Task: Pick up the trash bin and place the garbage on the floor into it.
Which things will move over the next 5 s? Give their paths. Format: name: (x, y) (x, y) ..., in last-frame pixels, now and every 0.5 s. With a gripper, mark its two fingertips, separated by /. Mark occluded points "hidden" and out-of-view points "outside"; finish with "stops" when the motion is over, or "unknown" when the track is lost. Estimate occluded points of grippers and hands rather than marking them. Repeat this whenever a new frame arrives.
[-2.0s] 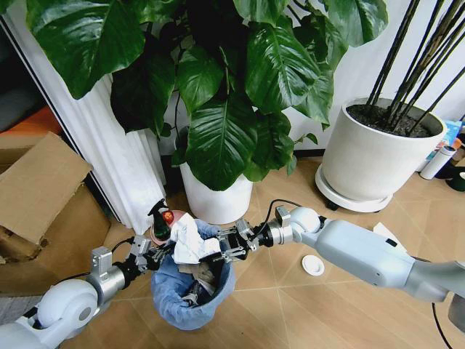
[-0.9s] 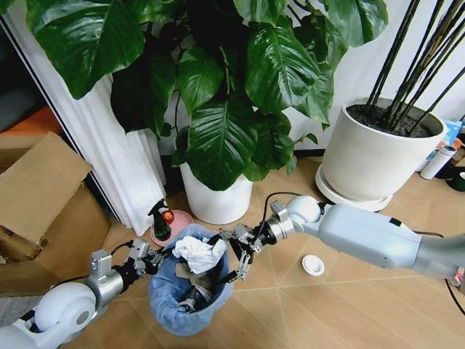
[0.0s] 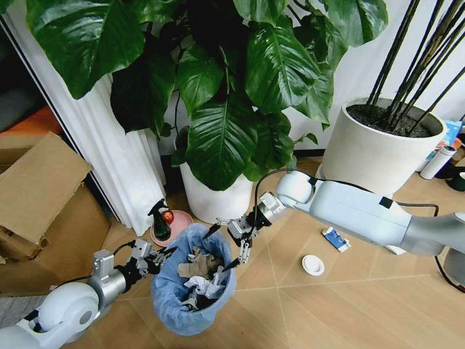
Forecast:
trash bin with blue liner: (193, 280) (190, 271) (192, 268) (192, 268) (190, 268) (189, 267) (189, 265) (188, 266) (202, 267) (225, 265) (235, 263)
crumpled white tissue: (206, 284) (203, 276) (204, 273) (203, 273) (202, 273) (202, 272) (201, 270) (201, 271) (213, 272) (235, 270) (245, 270)
white plastic cup lid: (313, 265) (313, 265) (313, 265) (313, 265) (313, 265) (311, 263) (311, 261) (310, 253) (292, 227) (267, 220) (242, 233)
robot's left gripper: (174, 249)/(174, 249) (171, 242)/(171, 242) (172, 237)/(172, 237) (171, 240)/(171, 240) (169, 241)/(169, 241) (168, 240)/(169, 240) (168, 238)/(168, 238) (168, 237)/(168, 237) (180, 243)/(181, 243) (206, 235)/(206, 235) (216, 234)/(216, 234)
robot's right gripper: (207, 241)/(224, 270) (253, 193)/(243, 211) (311, 236)/(292, 241) (321, 260)/(302, 265) (315, 261)/(297, 266) (303, 262)/(290, 267) (301, 264)/(297, 266) (307, 260)/(307, 260) (282, 228)/(282, 228) (272, 229)/(272, 229) (243, 240)/(243, 240)

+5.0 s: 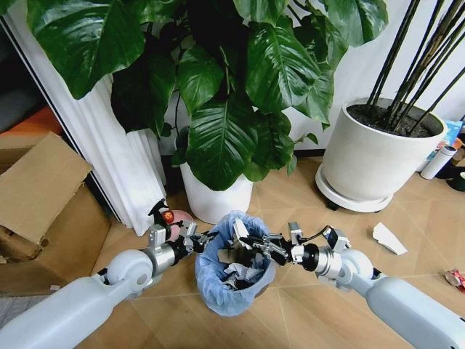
trash bin with blue liner: (235, 263) (237, 262) (237, 263) (236, 264) (232, 260) (228, 257) (217, 247) (206, 244) (207, 246) stops
crumpled white tissue: (245, 270) (246, 268) (246, 270) (246, 271) (243, 268) (240, 264) (228, 254) (219, 249) (220, 252) stops
white plastic cup lid: (242, 233) (243, 238) (249, 236) (252, 237) (243, 245) (234, 253) (221, 247) (212, 244) stops
blue and white carton: (336, 239) (336, 239) (336, 239) (336, 239) (336, 239) (336, 239) (336, 239) (336, 239) (336, 239) (318, 240) (301, 240)
crushed red can: (457, 280) (457, 280) hidden hidden hidden hidden (457, 280) (457, 280) (457, 280) (439, 281) (420, 283)
folded white paper: (389, 238) (389, 238) hidden hidden hidden (389, 238) (389, 238) (389, 238) (389, 238) (371, 239) (354, 240)
robot's left gripper: (216, 234)/(216, 234) (217, 232)/(217, 232) (217, 233)/(217, 233) (217, 235)/(217, 235) (217, 234)/(217, 234) (211, 229)/(211, 229) (195, 221)/(195, 221) (183, 219)/(183, 219) (185, 220)/(185, 220) stops
robot's right gripper: (243, 240)/(243, 240) (244, 238)/(243, 249) (256, 222)/(255, 251) (251, 243)/(260, 277) (248, 239)/(256, 271) (265, 198)/(262, 224) (345, 207)/(323, 209) (348, 235)/(327, 237) (351, 241)/(330, 244) stops

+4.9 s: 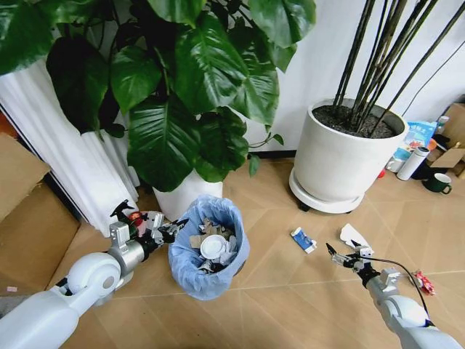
trash bin with blue liner: (209, 246) (209, 246) (209, 246) (209, 246) (210, 247) (211, 248) (211, 247) (209, 247) (204, 240) (199, 238) (198, 239)
crumpled white tissue: (222, 253) (223, 253) (223, 253) (223, 253) (224, 253) (224, 254) (224, 254) (222, 254) (218, 247) (213, 245) (212, 246)
white plastic cup lid: (214, 246) (214, 246) (214, 246) (214, 246) (215, 247) (215, 248) (215, 248) (214, 248) (209, 241) (204, 239) (203, 240)
blue and white carton: (304, 240) (292, 241) (285, 241) (279, 241) (273, 241) (267, 242) (258, 249) (253, 255) stops
crushed red can: (423, 283) (410, 283) (402, 283) (396, 285) (389, 285) hidden (371, 301) (370, 302) hidden (370, 303) (370, 303)
folded white paper: (356, 240) (345, 240) (338, 240) (332, 241) (326, 241) (320, 242) (312, 249) (307, 254) stops
robot's left gripper: (186, 221)/(186, 221) (187, 221)/(187, 221) (187, 221)/(187, 221) (187, 221)/(187, 221) (188, 222)/(188, 222) (188, 222)/(188, 222) (188, 222)/(188, 222) (187, 222)/(188, 222) (183, 223)/(183, 223) (175, 213)/(175, 213) (176, 214)/(176, 214)
robot's right gripper: (349, 241)/(328, 244) (349, 240)/(328, 244) (348, 240)/(327, 243) (346, 240)/(325, 244) (346, 240)/(325, 243) (345, 241)/(324, 244) (345, 241)/(324, 244) (340, 238)/(320, 243) (298, 239)/(284, 251) (274, 250)/(261, 262) (265, 242)/(250, 253)

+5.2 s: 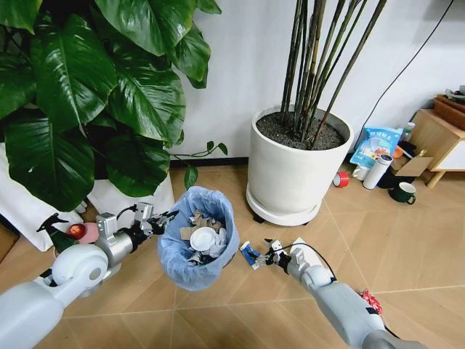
trash bin with blue liner: (198, 238) (198, 237) (198, 239) (199, 242) (203, 244) (216, 245) (230, 247) (243, 251) (235, 246) (218, 235) (213, 228)
crumpled white tissue: (213, 245) (212, 244) (213, 246) (214, 248) (217, 250) (230, 252) (243, 254) (255, 258) (247, 252) (231, 241) (227, 234)
white plastic cup lid: (203, 239) (203, 238) (204, 240) (204, 242) (207, 244) (220, 246) (233, 248) (246, 252) (240, 246) (225, 235) (221, 229)
blue and white carton: (252, 255) (252, 255) (254, 253) (256, 251) (258, 246) (256, 230) (254, 215) (240, 240) (226, 241) (210, 231) (205, 226)
robot's left gripper: (176, 213)/(176, 213) (176, 212)/(176, 212) (176, 212)/(176, 212) (176, 212)/(176, 212) (179, 220)/(179, 220) (184, 224)/(185, 224) (210, 221)/(210, 221) (223, 223)/(223, 223) (219, 220)/(219, 220) (196, 208)/(196, 208) (192, 202)/(192, 202)
robot's right gripper: (263, 240)/(249, 252) (262, 246)/(250, 259) (253, 249)/(248, 255) (250, 253)/(250, 253) (265, 243)/(265, 243) (270, 212)/(270, 212) (261, 207)/(261, 208) (246, 218)/(245, 224) (264, 198)/(258, 215) (327, 207)/(309, 219) (372, 258)/(351, 268)

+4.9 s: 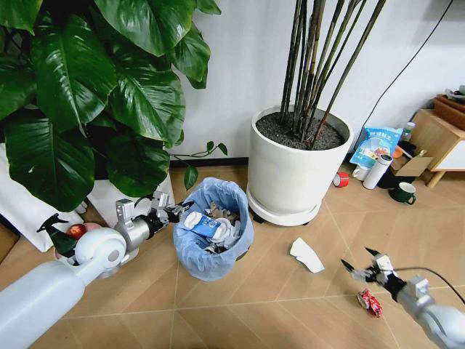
trash bin with blue liner: (213, 229) (215, 226) (214, 226) (213, 226) (212, 225) (222, 236) (234, 249) (250, 247) (260, 247) (260, 247) (240, 241)
crumpled white tissue: (227, 235) (229, 233) (228, 232) (226, 232) (225, 231) (235, 243) (247, 257) (263, 256) (273, 257) (273, 257) (254, 250)
white plastic cup lid: (220, 229) (223, 227) (222, 227) (221, 226) (220, 226) (229, 237) (240, 251) (255, 249) (265, 250) (265, 250) (245, 243)
blue and white carton: (205, 226) (207, 224) (206, 223) (205, 223) (204, 222) (214, 233) (226, 245) (242, 242) (252, 242) (250, 242) (230, 238)
crushed red can: (370, 303) (370, 303) (368, 302) (367, 301) (366, 300) (348, 254) (327, 200) (291, 211) (277, 223) (270, 243) (248, 245)
robot's left gripper: (191, 203)/(192, 203) (193, 201)/(193, 201) (192, 201)/(192, 201) (190, 201)/(191, 201) (189, 200)/(189, 200) (194, 204)/(194, 204) (214, 222)/(214, 222) (235, 217)/(235, 217) (246, 216)/(246, 216) (246, 217)/(246, 217) (219, 211)/(219, 211)
robot's right gripper: (364, 250)/(343, 261) (386, 282)/(364, 291) (377, 287)/(355, 294) (365, 287)/(349, 292) (357, 289)/(352, 291) (358, 272)/(354, 274) (322, 190)/(319, 194) (278, 185)/(276, 190) (266, 209)/(264, 213) (271, 205)/(265, 219) (312, 186)/(298, 200)

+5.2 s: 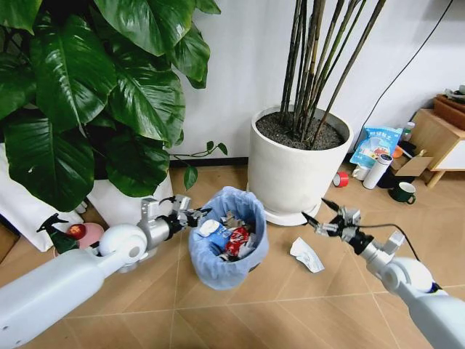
trash bin with blue liner: (228, 238) (219, 231) (219, 229) (223, 227) (226, 226) (227, 224) (229, 222) (231, 223) (232, 229) (236, 239) (240, 242)
crumpled white tissue: (242, 246) (234, 241) (234, 238) (238, 237) (240, 235) (242, 233) (244, 232) (244, 233) (246, 239) (249, 248) (253, 252)
white plastic cup lid: (232, 240) (224, 235) (224, 233) (228, 231) (231, 229) (232, 228) (234, 226) (235, 227) (237, 233) (241, 242) (244, 245)
blue and white carton: (218, 236) (209, 229) (209, 227) (212, 225) (215, 223) (217, 222) (218, 220) (219, 221) (221, 227) (226, 236) (230, 239)
crushed red can: (237, 241) (228, 236) (228, 233) (232, 233) (235, 230) (237, 228) (238, 227) (239, 228) (241, 234) (244, 243) (247, 247)
folded white paper: (307, 254) (307, 254) (307, 254) (307, 254) (307, 254) (305, 254) (303, 255) (308, 256) (317, 249) (310, 217) (300, 194)
robot's left gripper: (210, 210)/(210, 210) (199, 204)/(200, 204) (199, 202)/(199, 202) (203, 200)/(203, 200) (206, 199)/(206, 199) (207, 198)/(207, 198) (207, 197)/(207, 197) (209, 196)/(209, 197) (211, 202)/(211, 202) (215, 214)/(215, 214) (228, 215)/(228, 215)
robot's right gripper: (320, 199)/(304, 211) (341, 242)/(324, 253) (348, 252)/(331, 262) (330, 250)/(314, 263) (317, 248)/(302, 260) (304, 238)/(289, 249) (302, 248)/(292, 255) (303, 251)/(301, 253) (312, 249)/(312, 249) (302, 209)/(302, 209) (273, 189)/(273, 190)

